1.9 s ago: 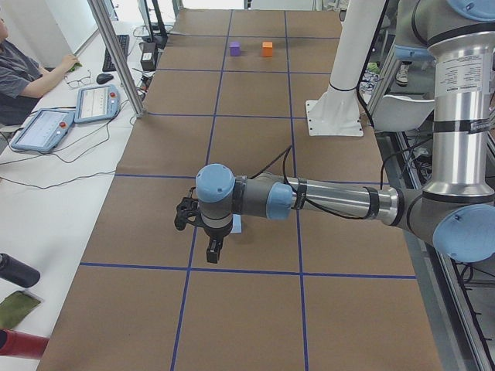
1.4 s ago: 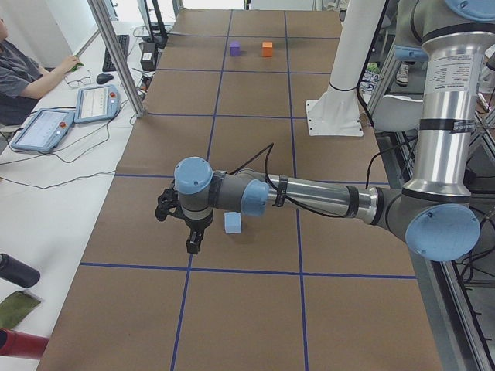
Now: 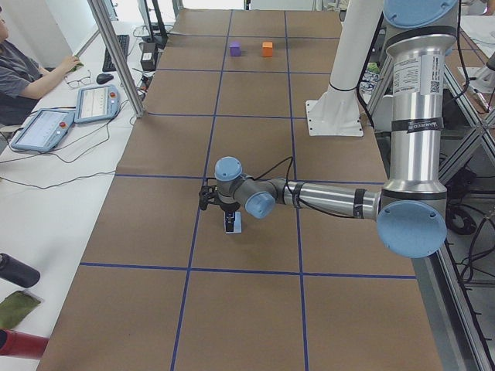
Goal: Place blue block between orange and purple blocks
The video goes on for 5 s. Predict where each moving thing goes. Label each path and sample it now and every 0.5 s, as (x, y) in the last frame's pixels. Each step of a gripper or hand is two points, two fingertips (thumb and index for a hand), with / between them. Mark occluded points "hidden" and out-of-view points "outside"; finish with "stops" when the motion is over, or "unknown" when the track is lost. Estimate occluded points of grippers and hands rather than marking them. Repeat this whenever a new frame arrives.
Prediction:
light blue block: (233, 223) (231, 214) (230, 205) (232, 178) (238, 138) (243, 112) (244, 111) stops
human hand on the left: (48, 73)/(51, 76) (31, 64)/(35, 65) (15, 56)/(18, 54) (9, 50)/(12, 47) (10, 46)/(15, 42) stops
human hand on the right: (73, 58)/(80, 61) (64, 66)/(70, 69) (56, 74)/(61, 77) (53, 78)/(56, 80) stops
robot's left gripper: (230, 230)/(232, 210) (236, 232)/(237, 214) (236, 222)/(237, 210) (228, 179)/(230, 169) (240, 133)/(242, 126) (249, 113)/(250, 107) (250, 112)/(251, 103) (240, 107)/(241, 96) (227, 122)/(233, 109) (203, 173)/(216, 157) (195, 238)/(210, 216)
robot's right gripper: (247, 11)/(245, 5) (247, 11)/(245, 5) (247, 11)/(245, 5) (247, 11)/(245, 4) (247, 11)/(245, 5) (247, 11)/(245, 5) (247, 11)/(246, 5) (246, 11)/(243, 5) (243, 16)/(241, 10) (239, 38)/(239, 33) (244, 74)/(245, 67)

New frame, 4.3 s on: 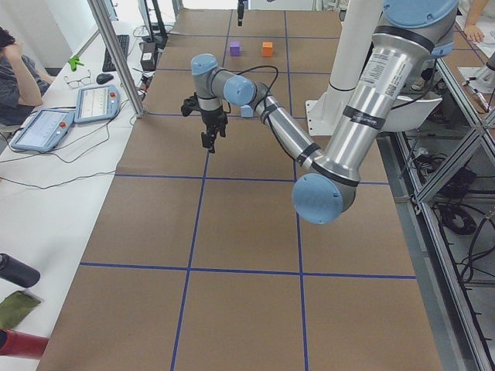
light blue block: (247, 109) (247, 109) (247, 109) (247, 109) (247, 108) (243, 102) (234, 73) (234, 50) (243, 38) (248, 36) (249, 42)
human hand on the left: (12, 45)/(18, 40) (12, 45)/(17, 40) (12, 45)/(17, 40) (14, 45)/(19, 40) (16, 45)/(21, 40) (15, 45)/(21, 40) (16, 45)/(21, 40) (17, 46)/(29, 45) (20, 48)/(44, 54) (23, 50)/(51, 57) (27, 52)/(53, 57)
human hand on the right: (53, 78)/(56, 80) (53, 78)/(56, 80) (53, 78)/(56, 80) (53, 78)/(56, 80) (53, 78)/(56, 80) (53, 78)/(56, 80) (53, 78)/(56, 80) (52, 78)/(56, 80) (51, 78)/(56, 80) (45, 71)/(49, 72) (35, 59)/(38, 57)
robot's left gripper: (212, 154)/(222, 139) (194, 217)/(209, 197) (211, 270)/(224, 243) (217, 276)/(229, 249) (217, 276)/(229, 249) (217, 277)/(229, 250) (219, 276)/(231, 248) stops
robot's right gripper: (239, 28)/(239, 23) (244, 63)/(244, 57) (242, 94)/(243, 85) (244, 109)/(245, 99) (247, 115)/(247, 104) (244, 110)/(244, 103) (231, 81)/(231, 76) (232, 45)/(232, 40) (244, 35)/(244, 31) (248, 44)/(249, 40) (250, 52)/(250, 48)

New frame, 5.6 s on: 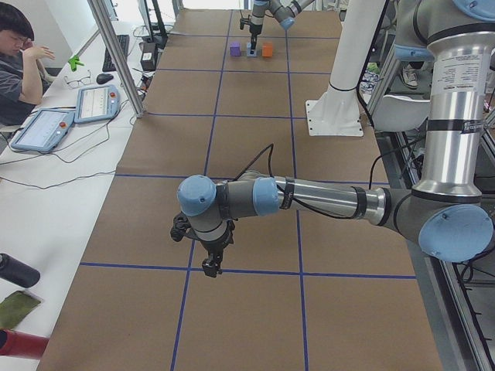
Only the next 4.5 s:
eyeglasses: (78, 80) (78, 80) (60, 62) (41, 43) (28, 31) (23, 27) (20, 30) (16, 33) hidden hidden
human hand on the left: (31, 54)/(54, 57) (44, 62)/(60, 66) (40, 55)/(52, 56) (35, 46)/(43, 44) (30, 39)/(35, 35) (26, 34)/(29, 30) (29, 36)/(32, 32) (32, 39)/(35, 34) (38, 52)/(41, 49) (45, 69)/(49, 71)
human hand on the right: (24, 45)/(26, 40) (23, 43)/(25, 37) (29, 43)/(31, 37) (36, 43)/(38, 38) (39, 41)/(40, 37) (36, 37)/(37, 33) (30, 37)/(31, 33) (24, 37)/(26, 32) (41, 45)/(46, 43) (70, 57)/(77, 60)
robot's right gripper: (251, 55)/(251, 50) (251, 48)/(250, 42) (249, 29)/(247, 23) (252, 12)/(250, 6) stops

